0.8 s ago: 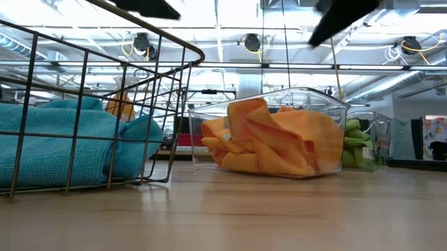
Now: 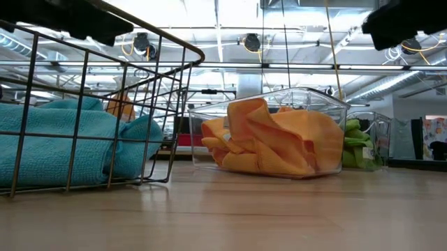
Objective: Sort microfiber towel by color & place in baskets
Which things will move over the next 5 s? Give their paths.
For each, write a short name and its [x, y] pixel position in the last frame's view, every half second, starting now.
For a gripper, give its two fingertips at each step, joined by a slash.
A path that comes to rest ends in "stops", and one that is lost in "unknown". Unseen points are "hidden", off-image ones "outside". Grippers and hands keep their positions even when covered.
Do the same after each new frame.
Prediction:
robot's left gripper: [133, 28]/[133, 28] [129, 42]/[128, 42] [125, 50]/[125, 50] [123, 51]/[122, 51] [123, 63]/[123, 63] [118, 54]/[117, 53] [114, 62]/[113, 62] [110, 61]/[110, 60] [110, 56]/[109, 56] [110, 57]/[109, 57] [109, 62]/[108, 62]
robot's right gripper: [363, 26]/[363, 26] [379, 42]/[379, 42] [382, 61]/[382, 61] [384, 73]/[384, 73] [379, 68]/[379, 68] [373, 51]/[373, 51] [364, 58]/[364, 58] [364, 58]/[364, 58] [368, 47]/[368, 47] [359, 61]/[359, 61] [360, 60]/[360, 60]

